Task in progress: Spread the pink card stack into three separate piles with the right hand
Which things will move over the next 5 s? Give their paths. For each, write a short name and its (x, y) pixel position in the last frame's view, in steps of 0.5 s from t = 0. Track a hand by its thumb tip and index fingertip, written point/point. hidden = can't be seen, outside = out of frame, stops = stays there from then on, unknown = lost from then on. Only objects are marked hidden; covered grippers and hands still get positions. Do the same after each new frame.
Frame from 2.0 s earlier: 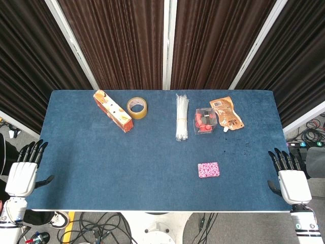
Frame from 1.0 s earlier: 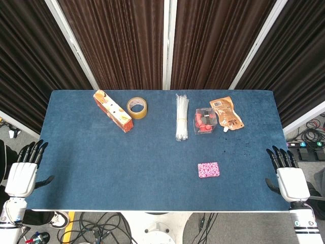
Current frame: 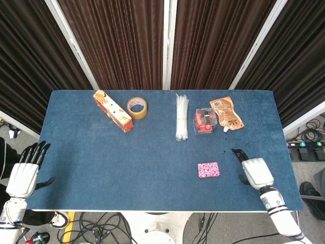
pink patterned card pile: (209, 170) (209, 170) (209, 170) (209, 170) (209, 170) (209, 170) (209, 170) (208, 169) (204, 167) (188, 161) (177, 160)
left robot hand: (55, 178)/(50, 144) (53, 178)/(47, 144) (52, 178)/(47, 144) (50, 177)/(44, 143) (49, 177)/(42, 143) (49, 177)/(42, 143) (49, 177)/(42, 143) (49, 177)/(42, 143) (48, 177)/(41, 143) (47, 177)/(39, 143) (44, 177)/(36, 143)
right robot hand: (239, 175)/(232, 149) (221, 176)/(213, 155) (215, 178)/(207, 158) (212, 178)/(205, 160) (210, 177)/(204, 160) (209, 177)/(203, 160) (209, 177)/(203, 160) (208, 176)/(202, 160) (205, 174)/(199, 158) (190, 169)/(183, 152) (179, 167)/(171, 151)

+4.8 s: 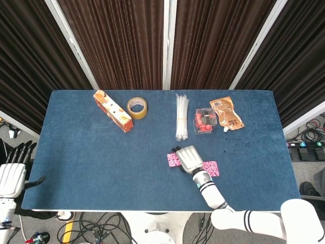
pink patterned card pile: (208, 169) (208, 169) (208, 169) (208, 169) (208, 169) (208, 169) (208, 169) (208, 169) (208, 168) (215, 160) (227, 150)
right robot hand: (179, 167)/(172, 150) (178, 168)/(170, 152) (178, 168)/(169, 150) (203, 171)/(194, 152) (209, 176)/(201, 156) (210, 177)/(203, 159) (208, 177)/(202, 160) (207, 176)/(202, 160) (207, 175)/(202, 159) (213, 167)/(210, 150) (226, 158)/(223, 141)

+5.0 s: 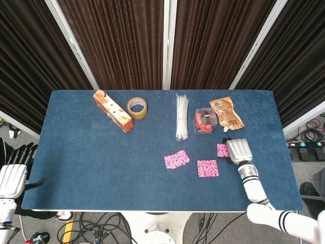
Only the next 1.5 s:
right robot hand: (226, 158)/(223, 141) (224, 159)/(221, 142) (225, 159)/(220, 133) (259, 167)/(256, 138)

